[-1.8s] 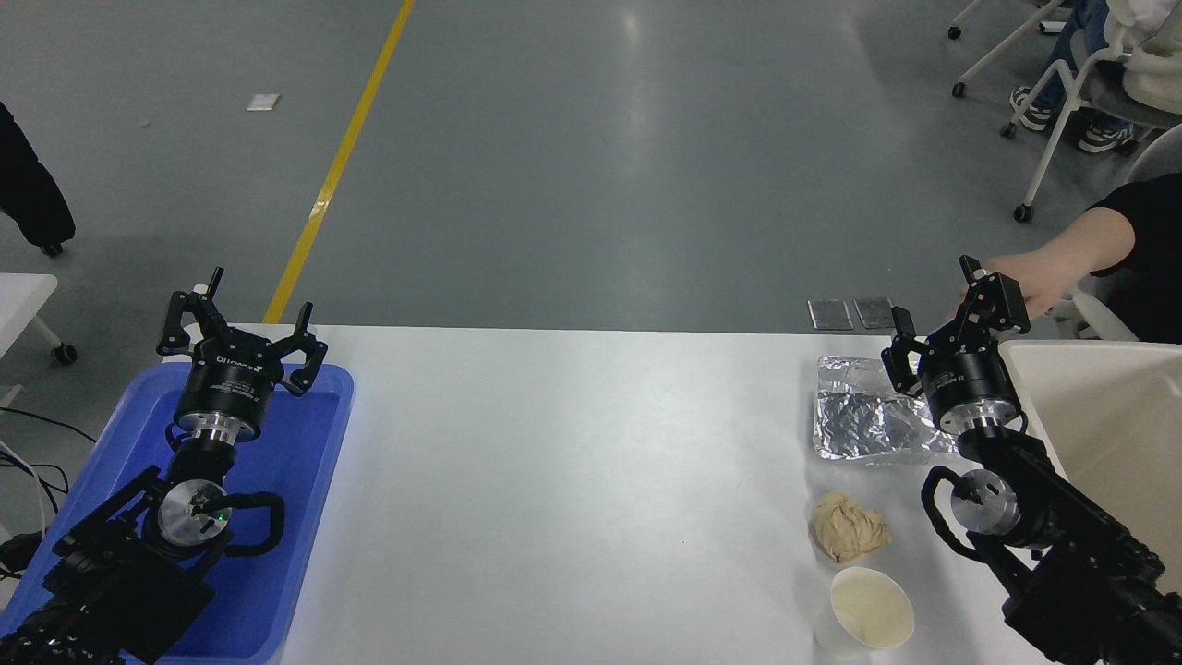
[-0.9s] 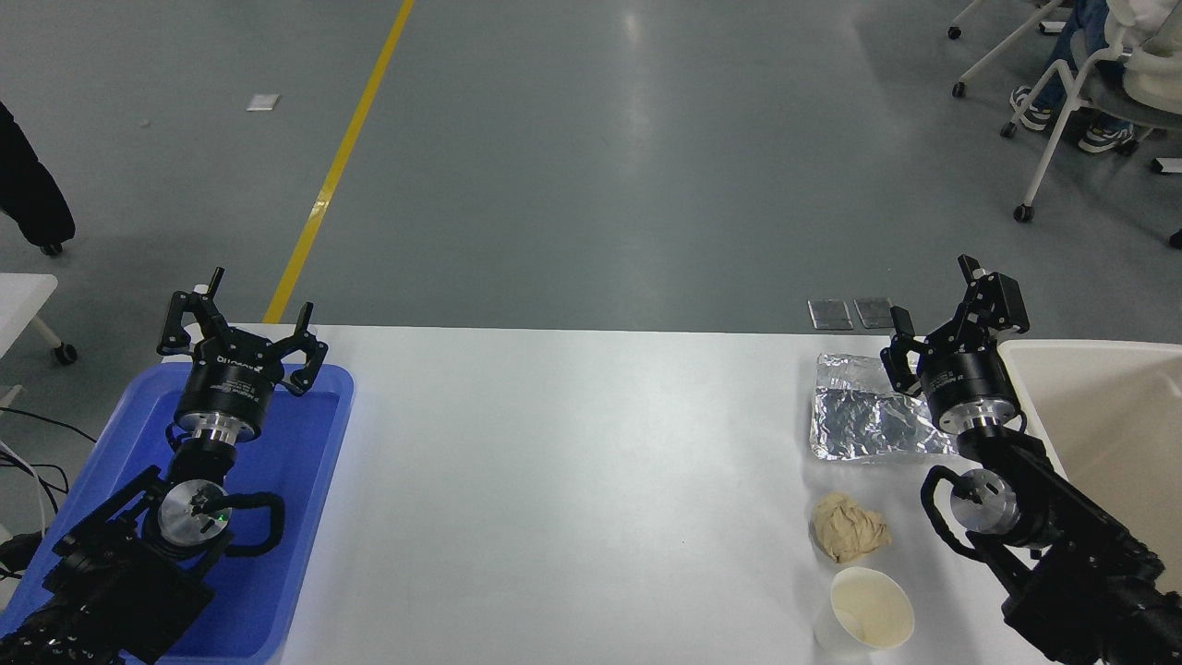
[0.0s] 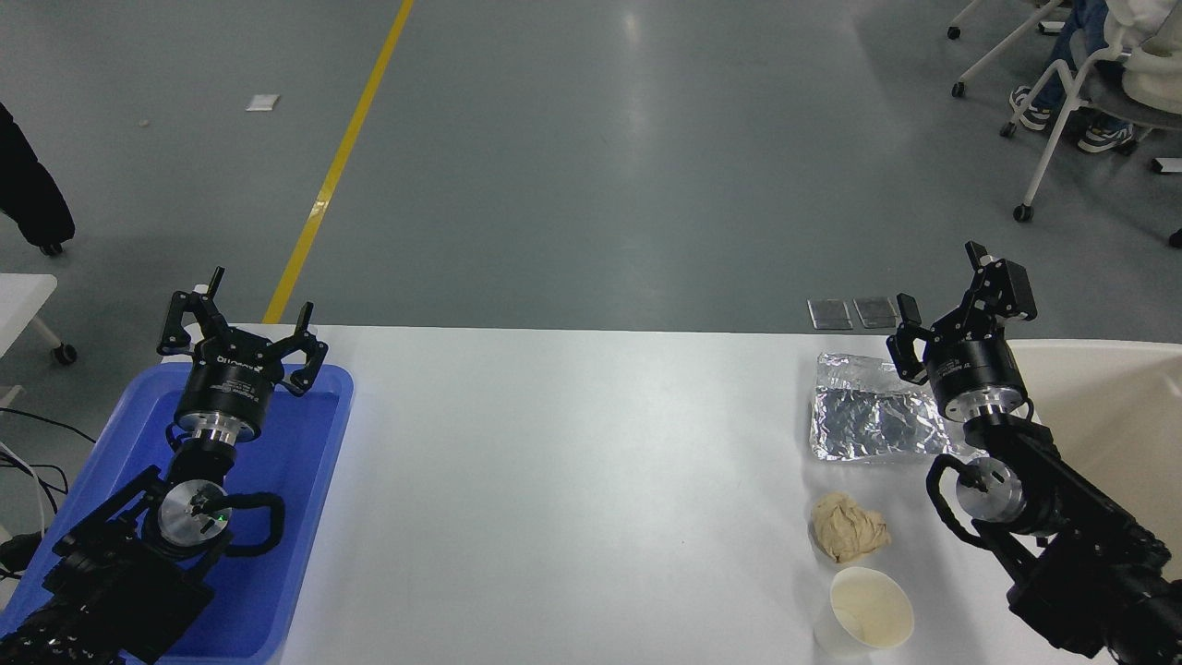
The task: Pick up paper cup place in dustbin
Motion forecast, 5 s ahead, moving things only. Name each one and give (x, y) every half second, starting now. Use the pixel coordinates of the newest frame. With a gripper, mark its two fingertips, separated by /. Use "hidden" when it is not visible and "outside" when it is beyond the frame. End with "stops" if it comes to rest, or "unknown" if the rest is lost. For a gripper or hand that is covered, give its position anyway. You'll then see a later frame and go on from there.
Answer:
robot's right gripper: (965, 246)/(903, 294) (937, 212)/(912, 274) (914, 242)/(961, 289) (947, 275)/(1030, 297) (951, 281)/(1049, 301) (950, 314)/(1056, 328) (964, 399)/(1068, 408) (950, 505)/(1045, 515) (916, 568)/(1005, 578) (883, 606)/(967, 618) (900, 619)/(907, 620)

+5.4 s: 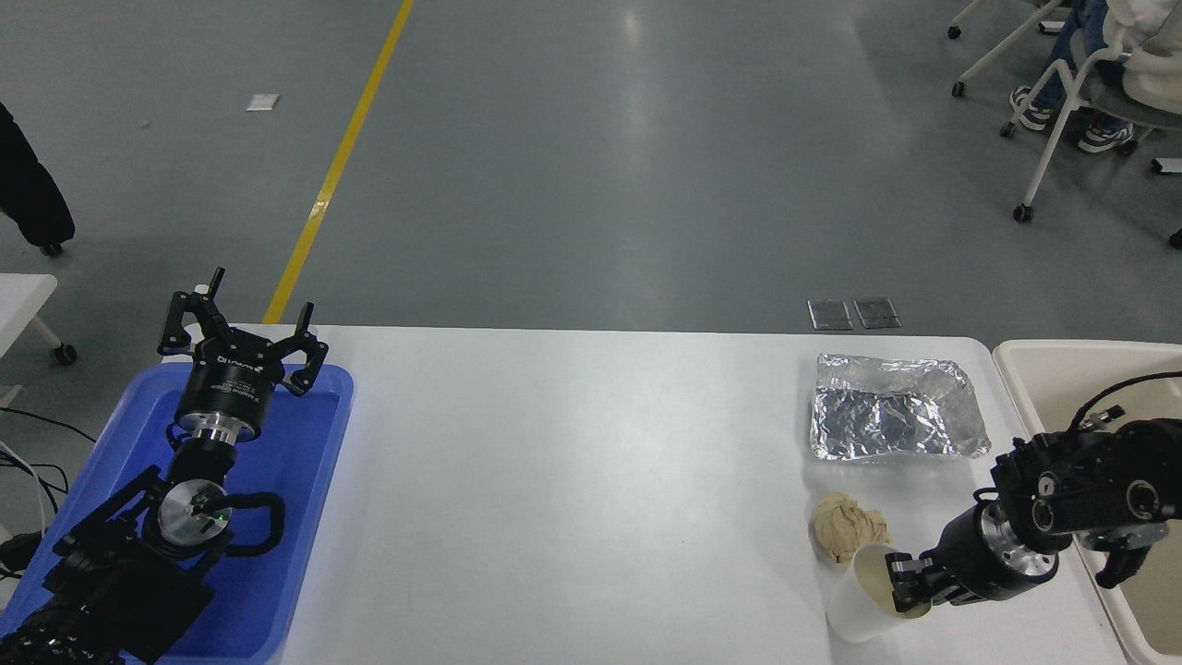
white paper cup: (874, 591) (899, 518) (954, 369) (996, 284) (1066, 255) (1141, 229) hidden (1175, 458) (1169, 480) hidden hidden
robot's right gripper: (905, 608)/(905, 608) (931, 527)/(931, 527) (989, 375)/(989, 375) (1027, 300)/(1027, 300) (1067, 268)/(1067, 268) outside outside outside outside outside (1097, 220)/(1180, 254)

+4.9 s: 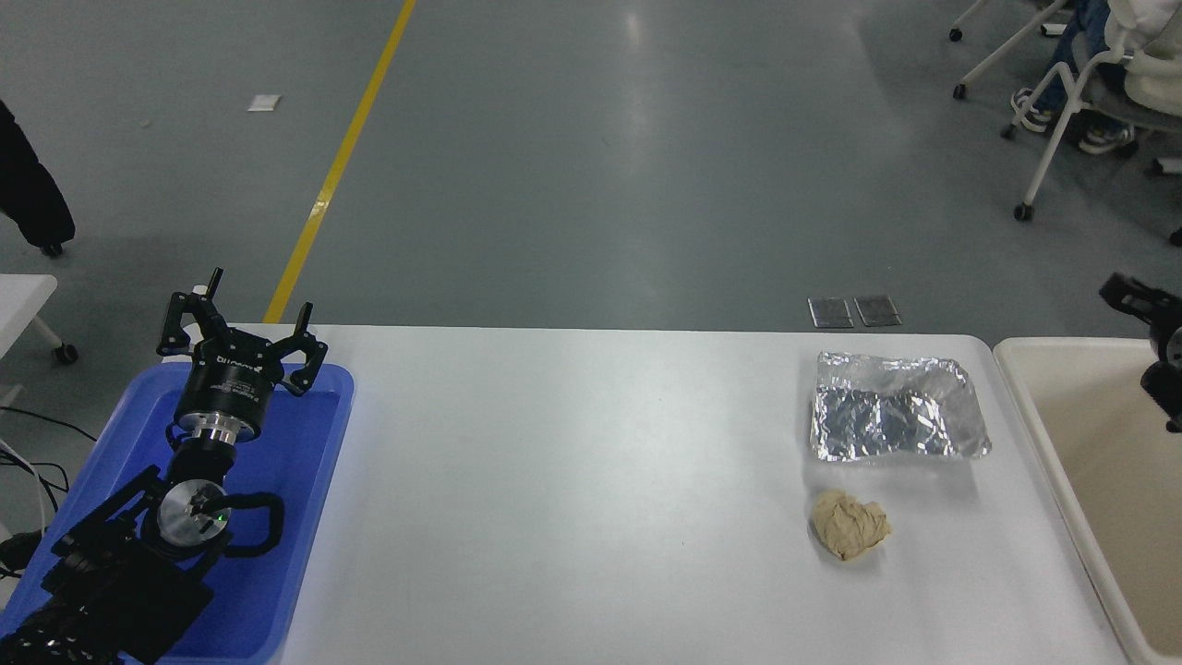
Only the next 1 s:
robot's right gripper: (1122, 257)/outside (1033, 167)/(1114, 197) (896, 180)/(976, 205)

